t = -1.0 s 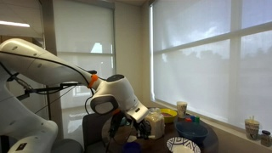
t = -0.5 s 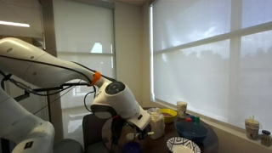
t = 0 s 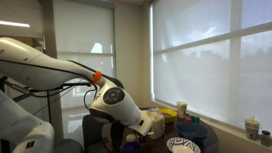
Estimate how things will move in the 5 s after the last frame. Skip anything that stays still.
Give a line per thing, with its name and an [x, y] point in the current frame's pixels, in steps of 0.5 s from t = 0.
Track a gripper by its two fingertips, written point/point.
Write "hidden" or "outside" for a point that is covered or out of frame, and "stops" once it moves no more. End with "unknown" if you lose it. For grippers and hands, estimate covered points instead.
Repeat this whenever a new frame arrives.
white spoon: [140, 136] [139, 134] [139, 132] [138, 130] [139, 129] [140, 128] hidden [142, 126] [139, 127] [133, 127] [128, 129]
gripper: [146, 136]/[146, 134] [145, 134]/[145, 131] [145, 130]/[144, 128] [144, 126]/[143, 124] [143, 127]/[142, 124] [145, 125]/[144, 123] [147, 124]/[146, 122] [149, 121]/[148, 119] [145, 127]/[145, 125] [139, 129]/[139, 127] [132, 131]/[133, 130]

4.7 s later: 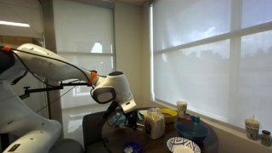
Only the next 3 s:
white spoon: [130, 127] [127, 131] [124, 134] stops
gripper: [135, 129]/[136, 128] [131, 134]/[132, 132] [128, 137]/[129, 136] [128, 140]/[129, 138] [126, 136]/[131, 128] [130, 123]/[133, 112] [130, 113]/[130, 103]

